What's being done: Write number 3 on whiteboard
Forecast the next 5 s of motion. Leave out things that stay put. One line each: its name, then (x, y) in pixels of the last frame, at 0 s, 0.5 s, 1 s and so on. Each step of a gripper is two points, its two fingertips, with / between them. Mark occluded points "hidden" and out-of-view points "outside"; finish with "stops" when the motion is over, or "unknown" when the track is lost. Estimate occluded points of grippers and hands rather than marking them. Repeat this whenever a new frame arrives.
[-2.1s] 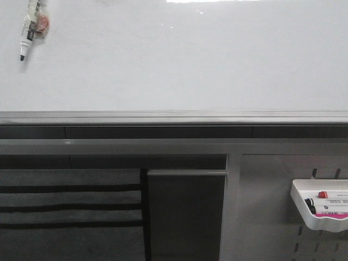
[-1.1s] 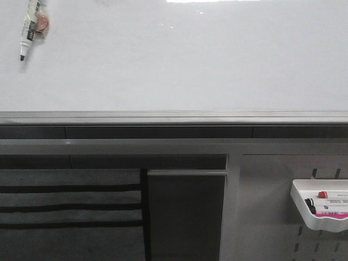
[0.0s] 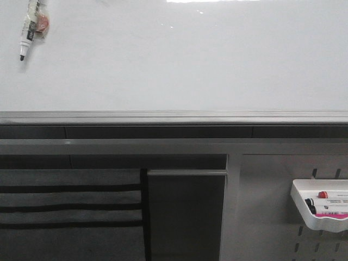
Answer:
black marker with taped red magnet: (34, 24) (34, 24) (34, 24) (34, 24) (34, 24) (34, 24) (34, 23) (36, 21) (31, 18) (57, 24) (85, 20)
left gripper: outside outside outside outside outside (43, 42)/(14, 26) (56, 48)/(31, 30) (44, 45)/(33, 32) (27, 45)/(20, 30) (34, 65)/(23, 39) (65, 61)/(52, 30)

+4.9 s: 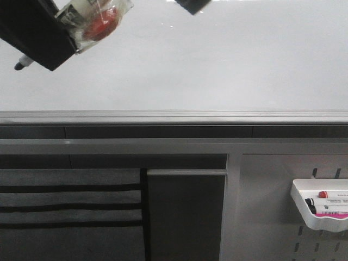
black marker with taped red magnet: (84, 21) (87, 20) (89, 20) (89, 20) (89, 20) (88, 17) (84, 8) hidden hidden hidden hidden
left gripper: (64, 61)/(52, 30) (67, 60)/(55, 29) (68, 60)/(56, 28) (68, 60)/(56, 28) (68, 60)/(56, 28) (69, 56)/(57, 25) (71, 38)/(59, 10) outside outside outside outside
right gripper: (171, 0)/(186, 9) (128, 5)/(143, 12) outside outside outside outside outside outside outside outside outside

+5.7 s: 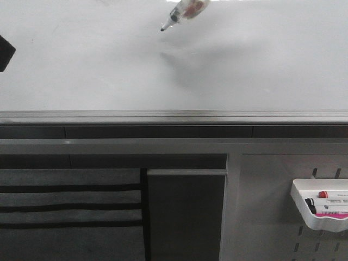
black marker with taped red magnet: (189, 7) (182, 23) (184, 49) (172, 77) (188, 60) (204, 42) (173, 26) (156, 19) (155, 22) (154, 20) (148, 18)
left gripper: (9, 61)/(0, 44) (9, 61)/(0, 44) (10, 60)/(0, 42) (10, 59)/(0, 41) (10, 59)/(0, 41) (10, 59)/(0, 41) (25, 34)/(14, 14) (66, 34)/(60, 4) (123, 57)/(128, 13) (124, 54)/(122, 16) (120, 49)/(112, 18)
right gripper: outside (187, 14)/(200, 17) (188, 39)/(201, 41) (176, 69)/(189, 69) (208, 52)/(213, 41) (240, 35)/(237, 14) (210, 20)/(207, 5) (192, 13)/(189, 0) (190, 15)/(188, 0) stops

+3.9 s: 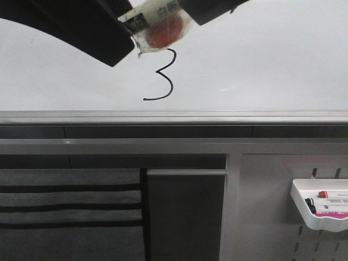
black marker with taped red magnet: (155, 22) (154, 20) (151, 19) (132, 14) hidden (11, 36) (12, 41) (12, 43) stops
left gripper: (123, 57)/(128, 13) (124, 54)/(122, 16) (122, 50)/(115, 18) (107, 44)/(99, 14) outside (14, 60)/(8, 46) (19, 62)/(8, 48) outside outside outside outside

